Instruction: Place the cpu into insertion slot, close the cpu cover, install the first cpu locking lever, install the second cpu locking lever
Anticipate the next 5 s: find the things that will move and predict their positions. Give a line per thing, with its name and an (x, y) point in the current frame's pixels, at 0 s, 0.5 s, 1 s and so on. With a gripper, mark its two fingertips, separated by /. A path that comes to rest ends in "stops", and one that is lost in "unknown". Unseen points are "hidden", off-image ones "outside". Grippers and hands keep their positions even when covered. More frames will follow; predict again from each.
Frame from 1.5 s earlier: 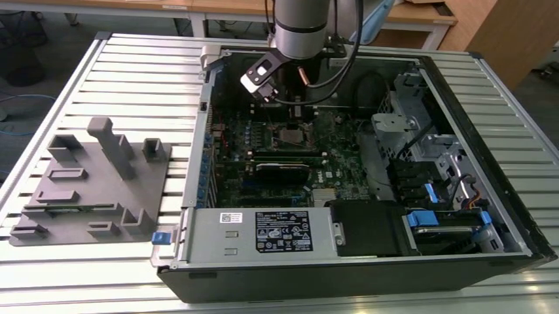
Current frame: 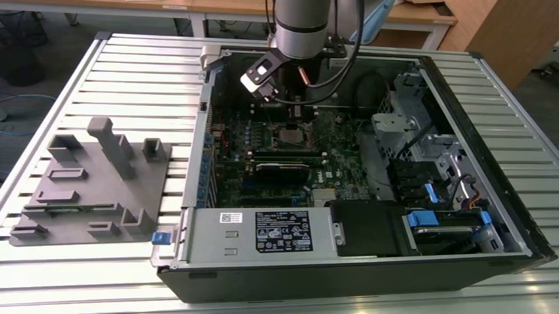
gripper: (291, 153)/(291, 153) (291, 153)/(291, 153) (291, 153)/(291, 153) (291, 152)/(291, 152) (292, 150)/(292, 150) (292, 143)/(292, 143) (293, 139)/(293, 139) stops

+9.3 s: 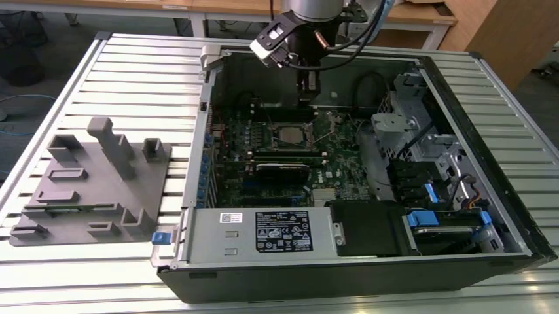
gripper: (301, 132)/(301, 132) (305, 132)/(305, 132) (309, 132)/(309, 132) (313, 132)/(313, 132) (317, 132)/(317, 132) (320, 132)/(320, 132) (325, 132)/(325, 132) (330, 132)/(330, 132) (336, 132)/(336, 132) (342, 132)/(341, 132) (343, 132)/(343, 132)

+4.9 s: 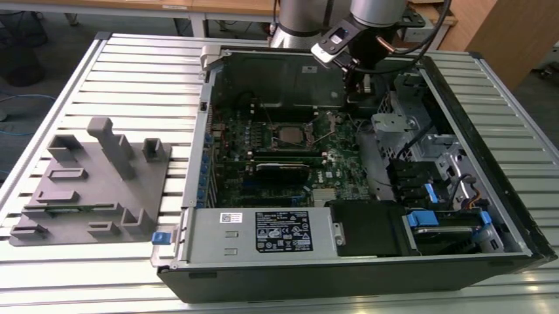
gripper: (343, 132)/(343, 132) (344, 132)/(343, 132) (343, 134)/(343, 134) (343, 136)/(343, 136) (342, 138)/(342, 138) (342, 139)/(342, 139) stops

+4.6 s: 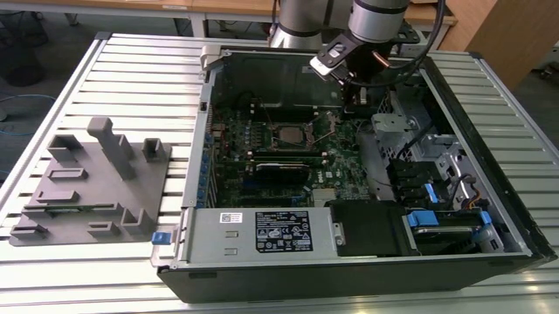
metal cpu socket cover: (323, 128) (323, 128) (323, 128) (323, 128) (323, 128) (323, 128) (323, 128) (323, 128) (319, 128) (313, 127) (307, 126)
gripper: (341, 142)/(341, 141) (342, 144)/(342, 144) (341, 147)/(341, 147) (341, 149)/(341, 149) (341, 149)/(341, 149) (340, 147)/(340, 147) (340, 147)/(340, 147) (339, 147)/(339, 147) (334, 148)/(334, 148) (325, 148)/(325, 148) (315, 149)/(315, 149)

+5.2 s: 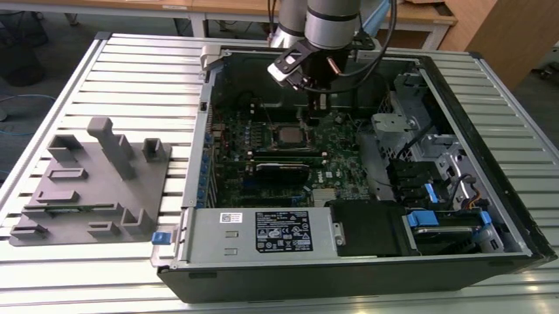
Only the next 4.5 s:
metal cpu socket cover: (305, 126) (301, 128) (298, 130) (294, 132) stops
gripper: (311, 149)/(311, 149) (307, 149)/(307, 149) (307, 149)/(307, 149) (305, 149)/(305, 149) (304, 149)/(304, 149) (304, 149)/(304, 149) (300, 150)/(300, 150) (297, 151)/(297, 150) stops

